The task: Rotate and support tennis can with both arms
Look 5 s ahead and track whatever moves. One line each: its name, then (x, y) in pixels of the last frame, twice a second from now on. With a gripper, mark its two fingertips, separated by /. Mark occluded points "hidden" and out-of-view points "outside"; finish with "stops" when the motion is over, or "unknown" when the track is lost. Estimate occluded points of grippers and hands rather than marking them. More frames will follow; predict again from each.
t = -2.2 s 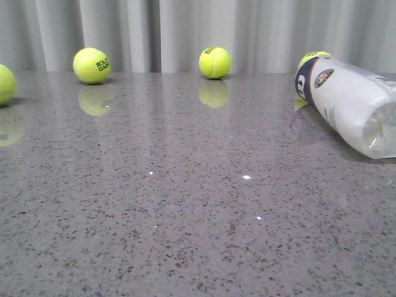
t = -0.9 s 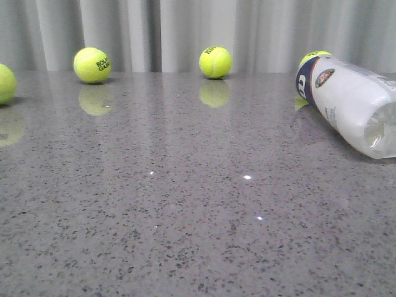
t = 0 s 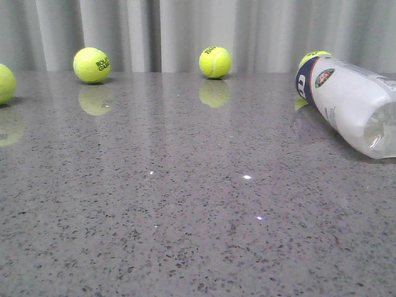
white and blue tennis can: (353, 104) (350, 103) (348, 102) (348, 84) (338, 33) (264, 31) (218, 66) (215, 91) stops
robot's right gripper: outside (389, 9)/outside (324, 79)/(369, 88) (321, 101)/(358, 108) (325, 9)/(358, 16) (243, 38)/(245, 21) (212, 109)/(210, 87) (212, 113)/(210, 90) (213, 116)/(210, 90) (212, 106)/(209, 80) (213, 96)/(210, 70)

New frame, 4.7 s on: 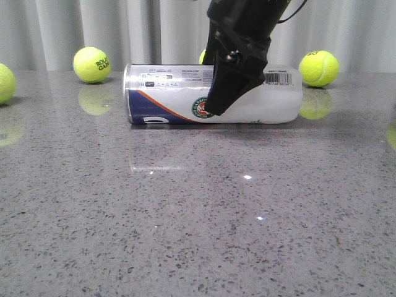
robot's right gripper: (212, 102)/(209, 76) (213, 96)/(210, 70) (210, 93)/(209, 66) (213, 93)/(210, 66) (211, 89)/(209, 60) (208, 84)/(208, 56) (209, 71)/(209, 41) outside outside outside outside

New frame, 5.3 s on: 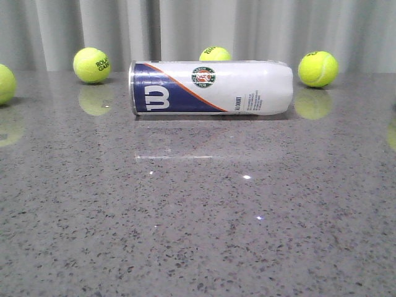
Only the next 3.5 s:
robot's left gripper: outside outside outside outside outside outside outside (66, 73)/(90, 40)

